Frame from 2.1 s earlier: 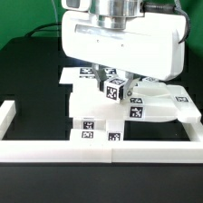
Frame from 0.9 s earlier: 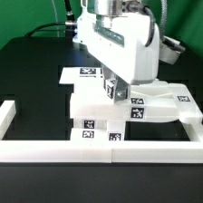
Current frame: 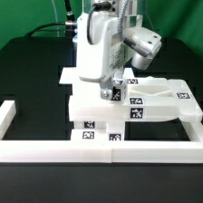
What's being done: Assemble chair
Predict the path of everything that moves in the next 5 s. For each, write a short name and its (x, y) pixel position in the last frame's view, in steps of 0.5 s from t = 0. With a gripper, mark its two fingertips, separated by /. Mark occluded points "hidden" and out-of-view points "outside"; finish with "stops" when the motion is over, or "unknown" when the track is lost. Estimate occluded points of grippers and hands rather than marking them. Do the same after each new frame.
white cube nut with tags: (118, 91) (119, 91) (122, 91) (122, 91) (121, 91) (121, 91) (121, 91) (121, 91) (118, 90) stops
white chair assembly: (128, 108) (129, 108) stops
gripper: (114, 91)/(109, 96) (117, 91)/(109, 96) (120, 91)/(112, 96) (114, 87)/(109, 100) (107, 86)/(117, 100) (102, 87)/(130, 98) (102, 88)/(136, 98) (98, 90)/(137, 97) (108, 91)/(125, 95) (110, 91)/(125, 96) (112, 90)/(123, 96)

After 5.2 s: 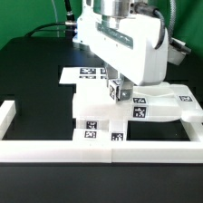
white cube nut with tags: (119, 90) (121, 91) (121, 91) (119, 91) (118, 91) (118, 91) (118, 91) (118, 91) (117, 91) (115, 91) (114, 91)
gripper: (114, 90)/(122, 96) (117, 90)/(119, 97) (122, 91)/(119, 97) (118, 87)/(116, 100) (110, 88)/(121, 102) (100, 87)/(127, 100) (103, 89)/(138, 99) (107, 90)/(143, 99) (109, 94)/(124, 98) (107, 94)/(121, 98) (109, 93)/(118, 99)

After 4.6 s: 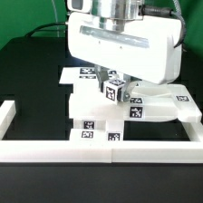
white cube nut with tags: (115, 91) (114, 91) (115, 91) (118, 91) (121, 90) stops
white chair assembly: (128, 108) (128, 108) (128, 108) (130, 109) (132, 111) stops
gripper: (108, 94)/(121, 99) (109, 93)/(116, 99) (112, 92)/(113, 98) (115, 92)/(112, 97) (123, 92)/(115, 97) (123, 89)/(113, 102) (116, 85)/(131, 98) (119, 85)/(134, 98) (119, 85)/(135, 99) (126, 70)/(144, 78) (119, 70)/(148, 77)

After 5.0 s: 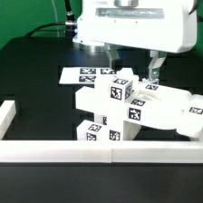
gripper: (119, 70)/(148, 77) (122, 62)/(162, 63) (122, 61)/(162, 62) (138, 58)/(174, 58) (139, 60)/(175, 60) (138, 58)/(171, 57) (142, 60)/(171, 59) (140, 60)/(167, 58) (143, 68)/(165, 65) (141, 70)/(164, 67) (143, 76)/(160, 73)

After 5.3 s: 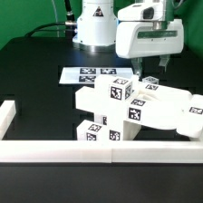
white cube nut with tags: (151, 84) (151, 84) (151, 84) (150, 85) (149, 85) (148, 83) (149, 72) (151, 61) (147, 54) (144, 54) (144, 56)
gripper: (142, 76)/(160, 73) (143, 79)/(161, 76) (144, 80)/(161, 77) (140, 86)/(157, 84) (140, 88)/(154, 86) (144, 88)/(151, 87) (143, 75)/(151, 74) (145, 60)/(154, 58) (139, 58)/(148, 56) (136, 58)/(146, 57) (136, 61)/(147, 59)

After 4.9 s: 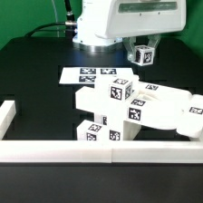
white cube nut with tags: (145, 56) (143, 59) (136, 59) (134, 59) (134, 56) (132, 58) (132, 61) (134, 64) (134, 66) (134, 68) (133, 69)
gripper: (136, 60)/(146, 58) (135, 63)/(146, 62) (126, 64)/(137, 62) (125, 64)/(137, 63) (125, 61)/(138, 58) (125, 62)/(138, 59) (120, 67)/(133, 64) (123, 71)/(136, 67) (126, 72)/(140, 69) (126, 74)/(139, 71) (125, 74)/(139, 72)

